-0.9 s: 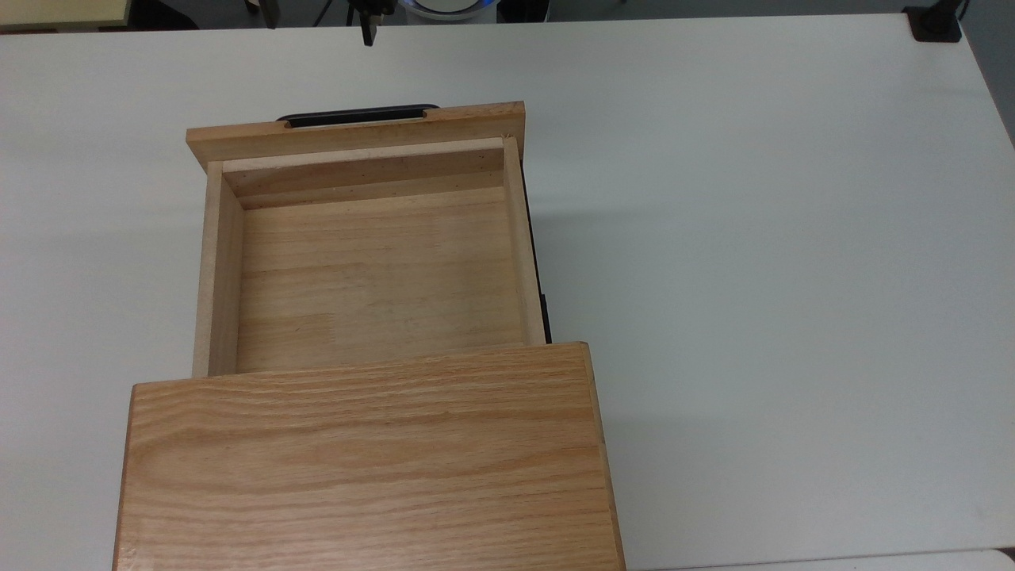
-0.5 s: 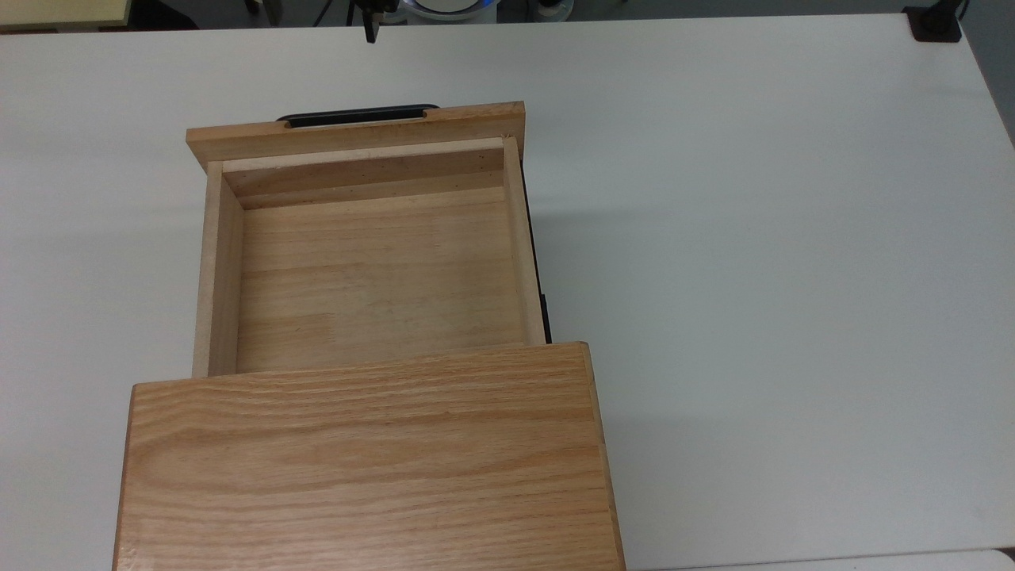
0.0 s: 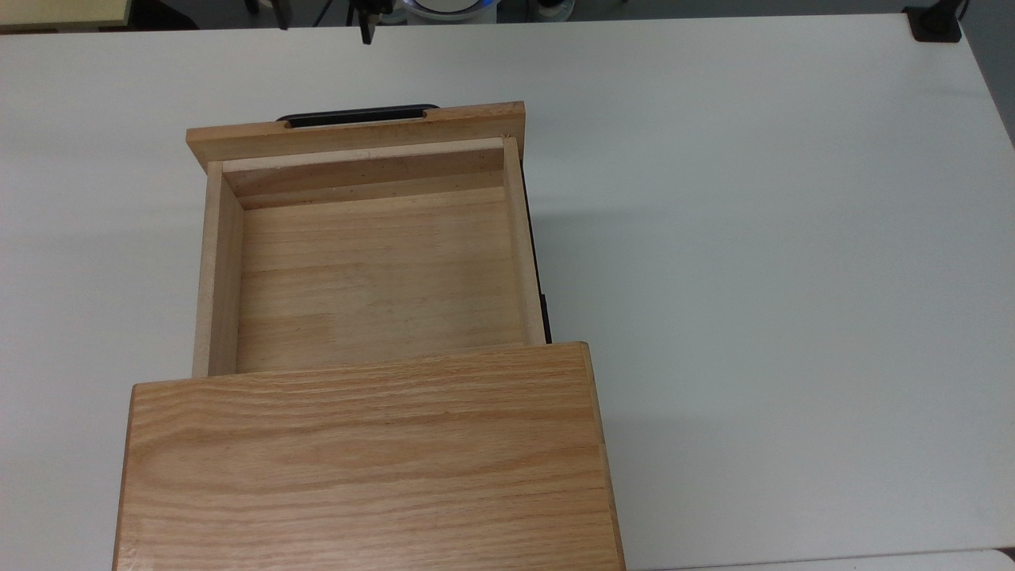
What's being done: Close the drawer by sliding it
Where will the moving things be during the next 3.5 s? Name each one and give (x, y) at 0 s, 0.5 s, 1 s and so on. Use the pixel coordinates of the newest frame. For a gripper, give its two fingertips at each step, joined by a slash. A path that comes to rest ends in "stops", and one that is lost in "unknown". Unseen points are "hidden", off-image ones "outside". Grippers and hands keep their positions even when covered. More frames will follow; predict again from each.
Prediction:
wooden drawer with black handle: (368, 254) (368, 254) (368, 254) (368, 335) (369, 430) (371, 481) (371, 490) (371, 490)
gripper: (294, 27)/(368, 39) (361, 55)/(381, 57) (392, 112)/(399, 112) (370, 205)/(375, 206) (362, 296)/(365, 297) (369, 355)/(372, 355) (362, 356)/(365, 357) (363, 172)/(379, 175)

